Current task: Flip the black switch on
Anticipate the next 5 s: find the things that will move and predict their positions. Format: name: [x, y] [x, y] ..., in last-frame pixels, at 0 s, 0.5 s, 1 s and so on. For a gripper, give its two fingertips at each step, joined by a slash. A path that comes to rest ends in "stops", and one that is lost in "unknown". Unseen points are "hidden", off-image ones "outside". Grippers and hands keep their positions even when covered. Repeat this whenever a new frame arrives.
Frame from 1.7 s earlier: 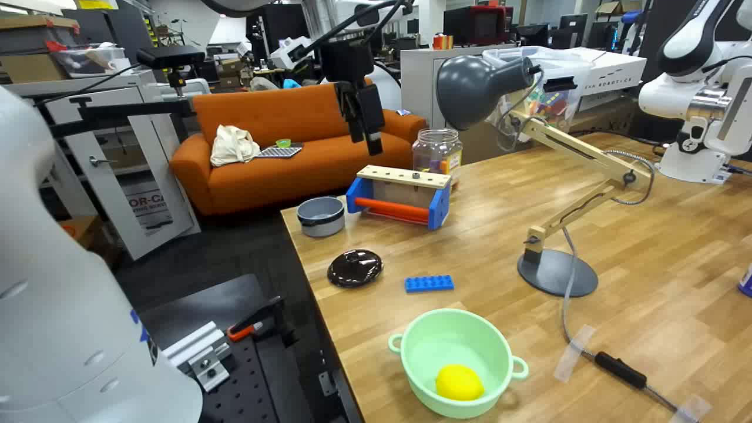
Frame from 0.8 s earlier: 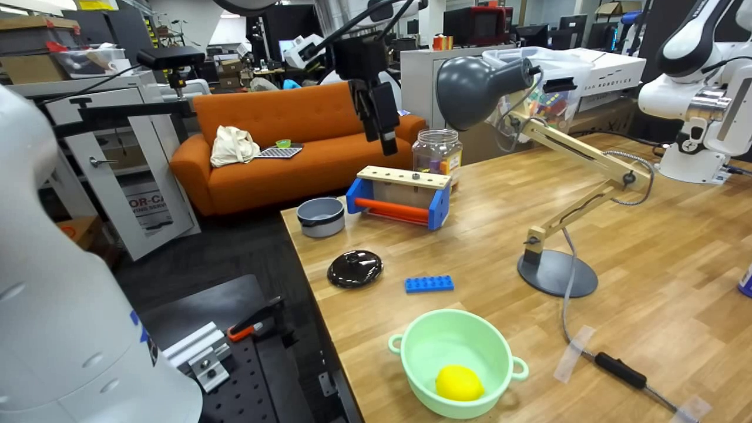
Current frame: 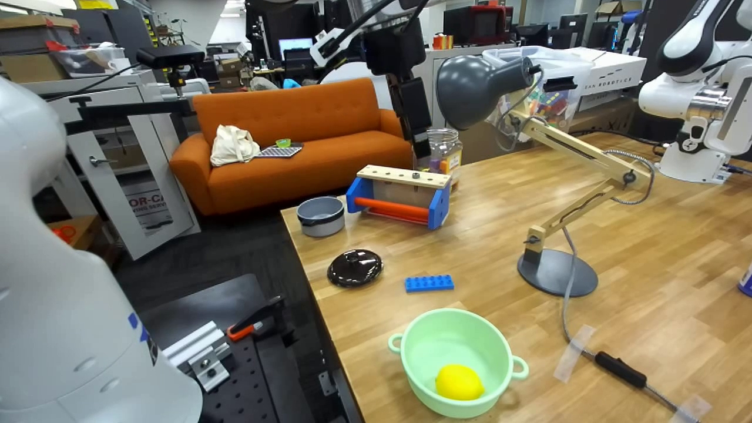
gripper: [426, 154]/[412, 139] [435, 154]/[419, 140] [518, 165]/[492, 147] [529, 168]/[502, 149] [526, 175]/[502, 155] [578, 209]/[545, 186] [629, 253]/[586, 221] [629, 251]/[586, 219] [625, 263]/[582, 233] [661, 295]/[600, 267] [658, 296]/[598, 267]

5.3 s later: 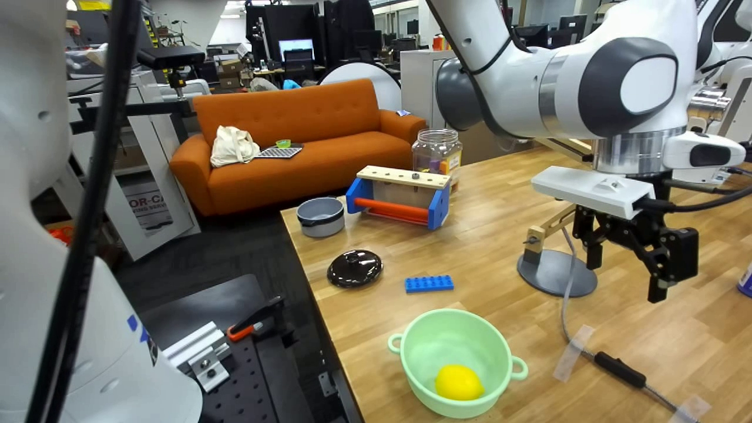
gripper: [657, 297]/[597, 269] [647, 307]/[598, 282] [624, 325]/[607, 314] [635, 331]/[634, 330] [635, 342]/[634, 341] [629, 350]/[628, 349] [622, 355]/[621, 354] [619, 359]/[618, 359] [614, 360]/[614, 359] [612, 345]/[611, 345] [639, 319]/[638, 319]

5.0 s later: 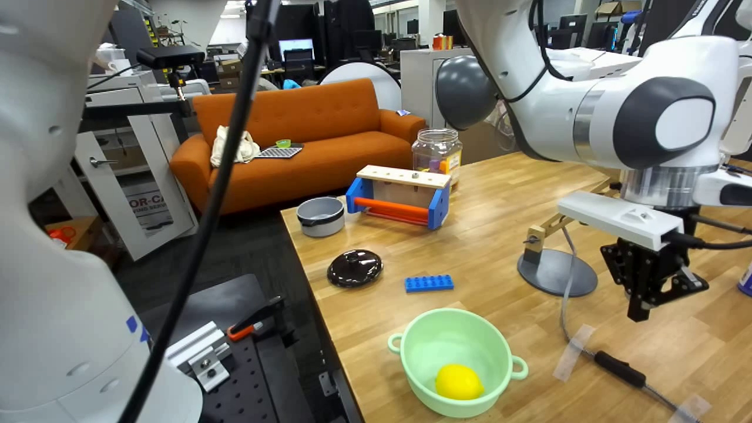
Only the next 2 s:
gripper: [639, 319]/[638, 319] [647, 276]/[646, 275] [604, 229]/[603, 229] [558, 205]/[558, 204] [526, 207]/[516, 199]

